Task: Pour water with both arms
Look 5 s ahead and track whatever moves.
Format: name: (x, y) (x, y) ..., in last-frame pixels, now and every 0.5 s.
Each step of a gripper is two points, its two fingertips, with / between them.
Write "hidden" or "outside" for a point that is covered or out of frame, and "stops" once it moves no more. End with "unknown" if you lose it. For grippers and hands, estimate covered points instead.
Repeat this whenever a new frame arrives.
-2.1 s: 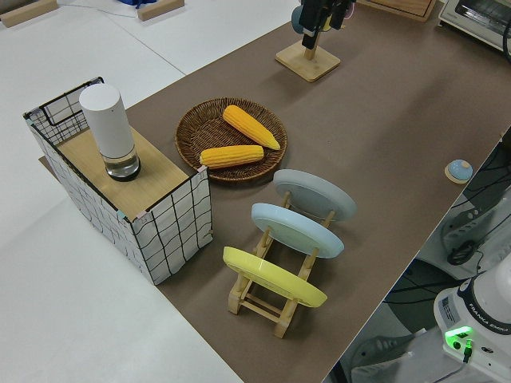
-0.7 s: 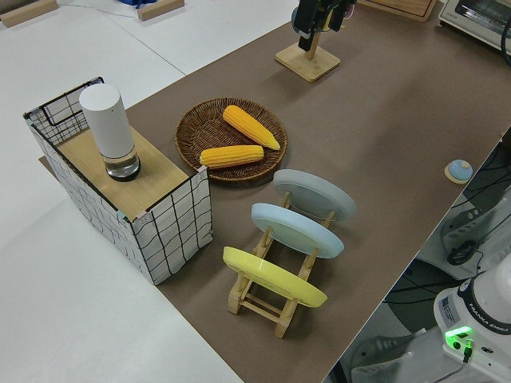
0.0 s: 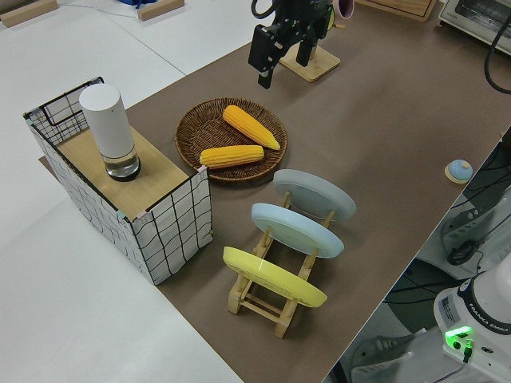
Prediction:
robot's left gripper: (297, 67)/(263, 87) (267, 90)/(227, 113) (227, 108)/(184, 133) (187, 120)/(142, 147) (160, 124)/(117, 151) (143, 128)/(103, 156) (136, 126)/(95, 152) (136, 128)/(94, 154) (137, 129)/(95, 154) (132, 132)/(92, 156) (127, 133)/(98, 150)
robot's right gripper: outside outside outside outside outside outside/(349, 3) outside/(346, 1) outside/(343, 1) outside outside outside

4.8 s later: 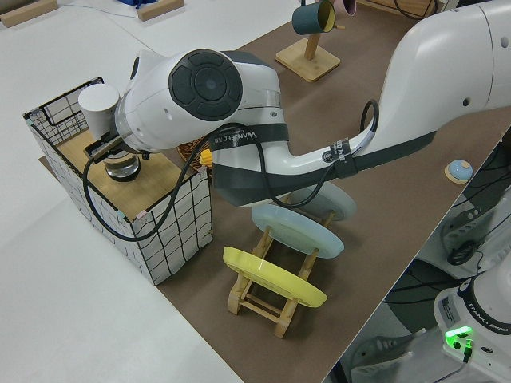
clear bottle with white sleeve: (110, 132) (110, 131) (110, 131) (109, 129) (107, 125) (106, 121) (105, 117) (104, 113) (114, 96) (142, 59) (185, 35)
pink mug: (340, 3) (341, 2) (343, 1) (346, 1) (350, 0) (354, 0) hidden hidden hidden hidden (406, 6)
robot's left gripper: (128, 133)/(96, 152) (127, 133)/(98, 150) (126, 133)/(98, 150) (127, 129)/(99, 147) (125, 125)/(97, 142) (122, 121)/(94, 139) (121, 117)/(93, 135) (120, 115)/(92, 133) (127, 102)/(99, 119) (152, 57)/(124, 74) (196, 27)/(171, 43)

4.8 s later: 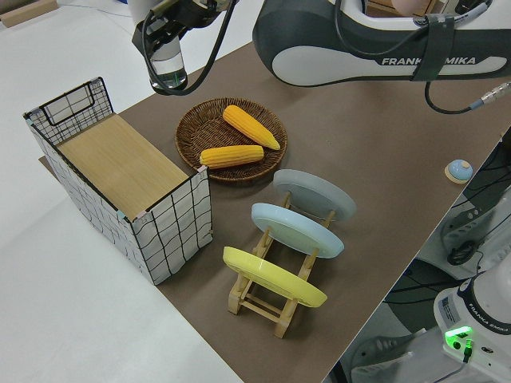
clear bottle with white sleeve: (158, 37) (226, 32) (278, 37) (305, 59) (319, 72) (322, 77) (325, 82) (333, 86) (341, 91) (358, 96) (378, 103)
pink mug: (409, 1) (402, 13) (389, 35) (366, 74) (352, 98) (347, 109) (341, 120) stops
robot's left gripper: (177, 32)/(150, 48) (239, 19)/(218, 34) (295, 36)/(276, 51) (318, 59)/(300, 73) (330, 81)/(313, 95) (332, 85)/(315, 98) (333, 85)/(316, 99) (334, 85)/(317, 98) (345, 91)/(328, 102) (368, 106)/(350, 116) (391, 108)/(372, 118)
robot's right gripper: outside outside (405, 27)/(405, 27) (375, 73)/(374, 73) (366, 90)/(365, 91) (358, 111)/(357, 111) (362, 108)/(353, 113) (363, 97)/(350, 104) (377, 65)/(364, 76) outside/(398, 5) outside

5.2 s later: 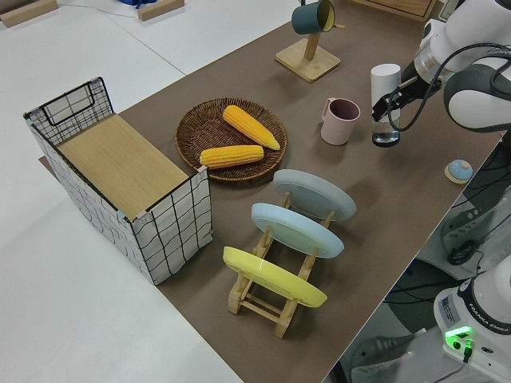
clear bottle with white sleeve: (386, 105) (380, 111) (374, 117) (370, 120) (368, 120) (366, 121) (366, 122) (367, 122) (368, 121) stops
robot's left gripper: (393, 110)/(375, 120) (388, 120)/(370, 130) (382, 119)/(364, 128) (379, 123)/(361, 131) (377, 124)/(359, 132) (378, 123)/(360, 131) (377, 125)/(358, 133) (378, 124)/(360, 132) stops

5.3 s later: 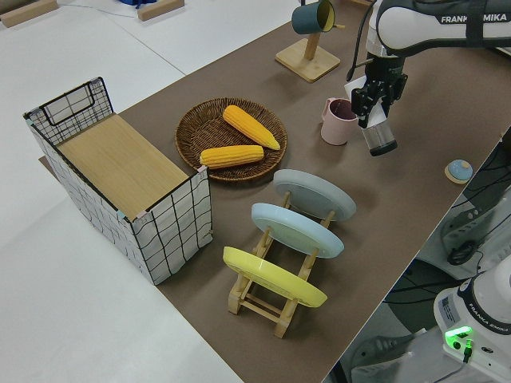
clear bottle with white sleeve: (370, 116) (368, 116) (366, 114) (359, 105) (329, 86) (293, 66) (257, 45) (216, 61) (174, 77) (135, 93) (117, 115)
robot's left gripper: (381, 119)/(363, 127) (379, 114)/(362, 123) (377, 121)/(360, 130) (372, 110)/(356, 121) (338, 89)/(323, 101) (305, 72)/(290, 85) (264, 52)/(248, 65) (220, 38)/(202, 52) (186, 58)/(164, 74) (148, 96)/(121, 114) (132, 116)/(105, 136)

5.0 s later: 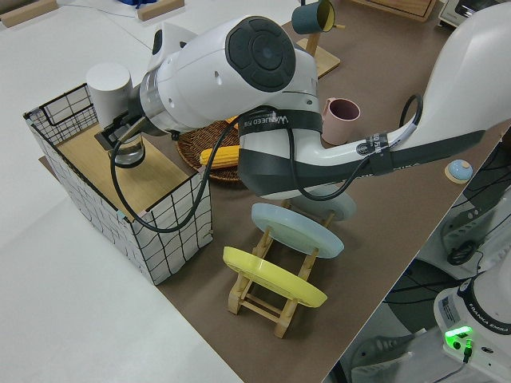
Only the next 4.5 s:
clear bottle with white sleeve: (117, 115) (117, 120) (117, 124) (117, 129) (116, 136) (116, 141) stops
robot's left gripper: (132, 116)/(105, 136) (131, 122)/(104, 141) (134, 129)/(106, 148) (134, 131)/(105, 149) (133, 141)/(104, 158) (133, 141)/(103, 159) (139, 133)/(97, 161) (156, 134)/(114, 162) (182, 139)/(139, 167) (222, 88)/(182, 114)

